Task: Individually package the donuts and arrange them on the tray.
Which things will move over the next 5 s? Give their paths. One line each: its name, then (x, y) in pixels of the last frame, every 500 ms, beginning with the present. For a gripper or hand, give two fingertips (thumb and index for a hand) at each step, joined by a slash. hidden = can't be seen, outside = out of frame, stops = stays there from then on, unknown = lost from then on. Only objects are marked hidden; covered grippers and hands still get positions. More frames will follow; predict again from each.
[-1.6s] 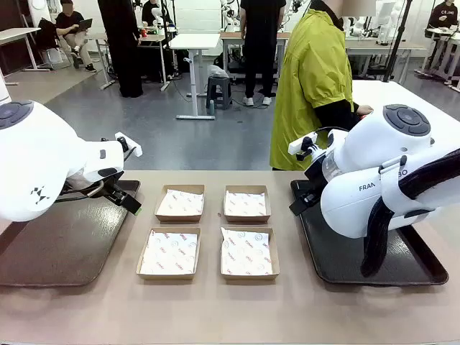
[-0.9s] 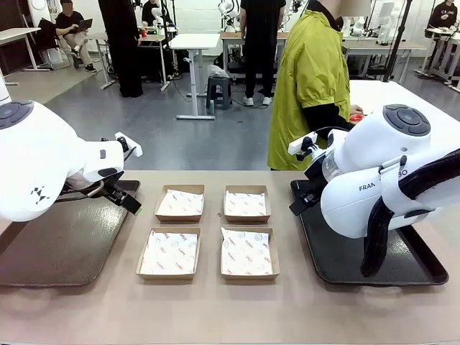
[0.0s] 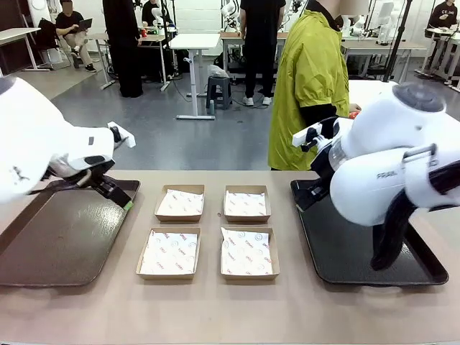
chocolate sprinkled donut: hidden hidden hidden (330, 113) (276, 117) (238, 121) (227, 131) (220, 137) (216, 144) (219, 140) (235, 136)
yellow frosted donut: hidden hidden (354, 113) (299, 114) (241, 114) (201, 115) (185, 125) (175, 133) (170, 142) (173, 138) (190, 134)
red glazed donut: (357, 116) (354, 107) (347, 102) (314, 105) (271, 107) (242, 110) (232, 117) (223, 122) (217, 128) (219, 124) (234, 121)
purple sprinkled donut: hidden hidden (329, 106) (285, 106) (238, 105) (209, 105) (196, 113) (183, 118) (176, 125) (179, 122) (194, 119)
small black serving tray: hidden hidden (352, 112) (310, 115) (259, 116) (222, 119) (209, 128) (200, 135) (195, 142) (198, 138) (214, 134)
hand on the left: outside outside (327, 110)/(323, 118) (275, 110)/(270, 116) (220, 107)/(215, 112) (185, 106)/(180, 110) (169, 114)/(163, 119) (155, 121)/(149, 126) (148, 130)/(142, 136) (151, 127)/(145, 133) (167, 124)/(161, 131)
hand on the right: (357, 111)/(362, 110) (361, 102)/(367, 102) (363, 97)/(370, 98) (337, 107)/(345, 110) (293, 112)/(302, 118) (262, 117)/(270, 124) (256, 125)/(263, 132) (250, 129)/(257, 136) (244, 134)/(253, 141) (247, 131)/(255, 137) (260, 128)/(269, 134)
robot's left gripper: (125, 206)/(103, 189) (81, 209)/(62, 190) (82, 209)/(62, 192) (79, 171)/(67, 188) (35, 171)/(33, 206) outside outside stops
robot's right gripper: (328, 190)/(303, 207) (363, 193)/(336, 214) (363, 194)/(335, 213) (367, 178)/(352, 166) (412, 212)/(413, 187) (444, 243)/(455, 217) (458, 241)/outside stops

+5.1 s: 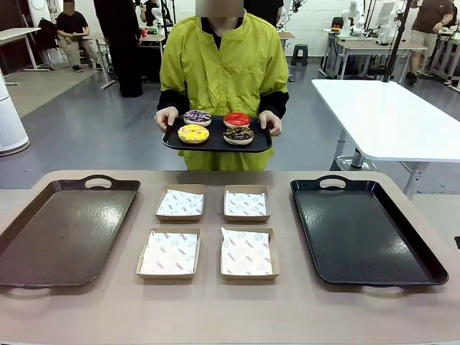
yellow frosted donut: (193, 134) (196, 132) stops
hand on the left: (170, 124)/(165, 130) (173, 122)/(167, 128) (176, 121)/(170, 127) stops
robot's right gripper: (458, 243)/outside (458, 243)/outside (458, 243)/outside (422, 216)/(419, 187) (337, 193)/(309, 172) (317, 219)/(278, 214) (317, 217)/(278, 211) (312, 223)/(274, 219) (301, 243)/(265, 241) (295, 255)/(266, 254) (286, 255)/(269, 254)

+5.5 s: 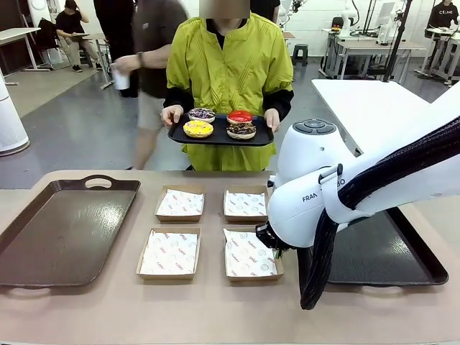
paper-lined cardboard box: (252, 254) (249, 221) (246, 183) (248, 145) (249, 141) (249, 142) (250, 143) (250, 144) (250, 144) (256, 144) (269, 144)
chocolate sprinkled donut: (241, 131) (241, 130) (241, 130) (239, 130) (238, 129) (236, 118) (241, 117) (252, 140) (252, 141) (256, 141) (267, 142)
yellow frosted donut: (198, 129) (198, 129) (198, 130) (196, 130) (195, 131) (196, 133) (200, 137) (202, 139) (199, 138) (192, 136) (189, 134)
red glazed donut: (239, 118) (239, 117) (239, 117) (238, 117) (237, 117) (238, 119) (240, 121) (240, 123) (238, 123) (232, 122) (228, 121)
purple sprinkled donut: (201, 115) (201, 116) (200, 117) (199, 117) (198, 117) (200, 119) (203, 122) (203, 124) (199, 124) (193, 123) (190, 121)
small black serving tray: (221, 130) (221, 130) (220, 130) (219, 130) (218, 131) (219, 133) (222, 136) (224, 138) (220, 137) (214, 135) (211, 133)
hand on the left: (176, 121)/(170, 126) (175, 120)/(170, 128) (181, 116)/(176, 127) (219, 114)/(220, 119) (240, 123)/(253, 121) (230, 118)/(252, 112) (227, 124)/(255, 114) (226, 133)/(246, 125) (192, 118)/(200, 116) (168, 127)/(163, 134) (165, 126)/(160, 132)
hand on the right: (270, 126)/(274, 132) (269, 125)/(273, 131) (269, 124)/(273, 129) (268, 120)/(272, 127) (267, 119)/(272, 126) (267, 120)/(272, 127) (268, 122)/(273, 129) (269, 124)/(274, 131) (267, 124)/(272, 131) (263, 125)/(268, 131) (260, 126)/(265, 131)
robot's right gripper: (277, 256)/(277, 256) (276, 245)/(275, 245) (277, 169)/(277, 169) (276, 141)/(275, 141) (274, 137)/(274, 137) stops

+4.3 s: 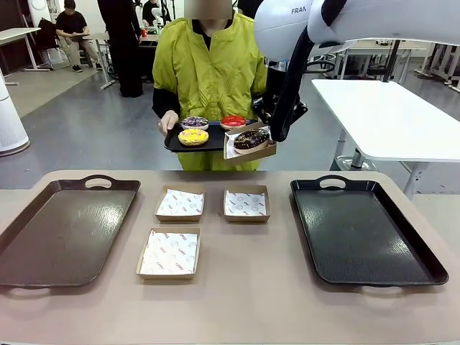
paper-lined cardboard box: (250, 144) (264, 144) (277, 144) (321, 161) (328, 186) (328, 197) (328, 198) (328, 208) (340, 231) (343, 236) (345, 236)
chocolate sprinkled donut: (252, 141) (263, 142) (274, 143) (315, 161) (321, 187) (322, 198) (322, 199) (323, 208) (334, 232) (338, 236) (340, 236)
purple sprinkled donut: (194, 124) (191, 122) (188, 120) (194, 119) (198, 117) (200, 116) stops
hand on the left: (170, 128)/(165, 134) (166, 127)/(161, 133) (162, 126)/(157, 132) (169, 123)/(164, 128) (173, 120)/(168, 125) stops
robot's left gripper: outside outside (6, 166)/outside (78, 177)/(47, 202) (133, 213)/(95, 224) (149, 231)/(112, 237) (151, 233)/(114, 239) (151, 234)/(114, 239) (158, 245)/(121, 245) (160, 251)/(123, 250) (161, 251)/(124, 251)
robot's right gripper: (275, 137)/(275, 137) (275, 137)/(275, 137) (305, 136)/(305, 136) (355, 154)/(354, 154) (352, 185)/(352, 184) (355, 196)/(354, 195) (354, 196)/(354, 196) (355, 204)/(354, 204) (369, 230)/(369, 230) stops

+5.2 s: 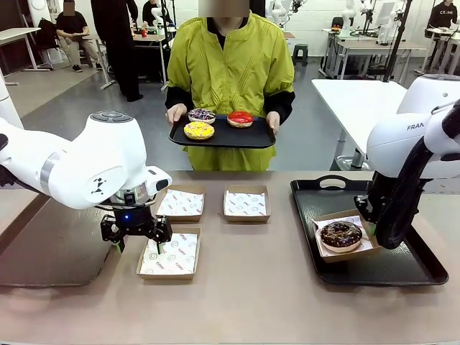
paper-lined cardboard box: (170, 253) (169, 253) (168, 253) (168, 253) (169, 243) (171, 218) (172, 193) (173, 169) stops
yellow frosted donut: (199, 130) (199, 130) (199, 131) (199, 130) (199, 129) (199, 129) (200, 129) (200, 130) (199, 128) (198, 126) (186, 155)
hand on the left: (176, 119)/(171, 124) (176, 119)/(171, 124) (176, 119)/(171, 124) (176, 119)/(171, 124) (177, 118)/(171, 124) (181, 120)/(180, 125) (187, 127)/(194, 127) (192, 134)/(208, 130) (190, 133)/(211, 127) (182, 129)/(213, 120) (167, 153)/(189, 157)
robot's left gripper: (160, 252)/(124, 251) (153, 255)/(136, 254) (154, 254)/(138, 254) (146, 253)/(146, 253) (147, 246)/(147, 246) (149, 196)/(148, 196) (147, 170)/(146, 170) (151, 161)/(151, 161) stops
robot's right gripper: (373, 233)/(373, 233) (378, 239)/(364, 238) (382, 238)/(362, 236) (392, 236)/(355, 230) (390, 229)/(355, 218) (435, 220)/(423, 190) outside outside outside stops

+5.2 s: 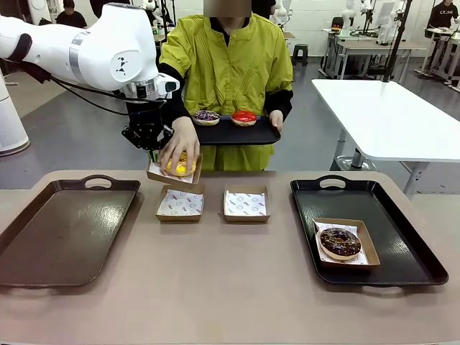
paper-lined cardboard box: (175, 167) (175, 167) (175, 167) (137, 163) (99, 181) (82, 194) (79, 195) (69, 197) (60, 210) (61, 224) (63, 228)
yellow frosted donut: (179, 165) (180, 166) (180, 167) (146, 163) (110, 181) (94, 193) (91, 194) (81, 196) (72, 209) (73, 222) (75, 226)
red glazed donut: (244, 118) (241, 118) (237, 117) (230, 117) (229, 117) (234, 117) (240, 118) stops
purple sprinkled donut: (206, 118) (203, 117) (199, 115) (191, 116) (190, 116) (196, 116) (201, 115) stops
small black serving tray: (226, 131) (224, 130) (220, 129) (212, 129) (211, 129) (216, 129) (222, 129) stops
hand on the left: (160, 161)/(173, 171) (171, 149)/(179, 152) (167, 114)/(162, 117) (164, 118)/(159, 124) (164, 119)/(159, 125) (169, 118)/(164, 124) (174, 117)/(170, 123) stops
hand on the right: (275, 126)/(280, 132) (272, 125)/(277, 130) (268, 125)/(273, 130) (261, 125)/(265, 131) (260, 125)/(264, 130) (265, 125)/(270, 131) (271, 126)/(275, 132) (273, 126)/(277, 132) (272, 126)/(276, 131) outside outside
robot's left gripper: (154, 159)/(153, 159) (154, 159)/(153, 159) (154, 159)/(153, 159) (122, 151)/(121, 151) (76, 176)/(75, 176) (54, 190)/(54, 190) (55, 189)/(55, 189) (50, 191)/(49, 191) (33, 202)/(32, 202) (39, 220)/(38, 220) (41, 221)/(41, 221)
robot's right gripper: outside outside outside (433, 164)/(427, 128) (344, 154)/(321, 129) (321, 167)/(294, 150) (323, 166)/(296, 149) (319, 170)/(290, 157) (300, 177)/(270, 170) (280, 189)/(250, 185) (277, 193)/(248, 190)

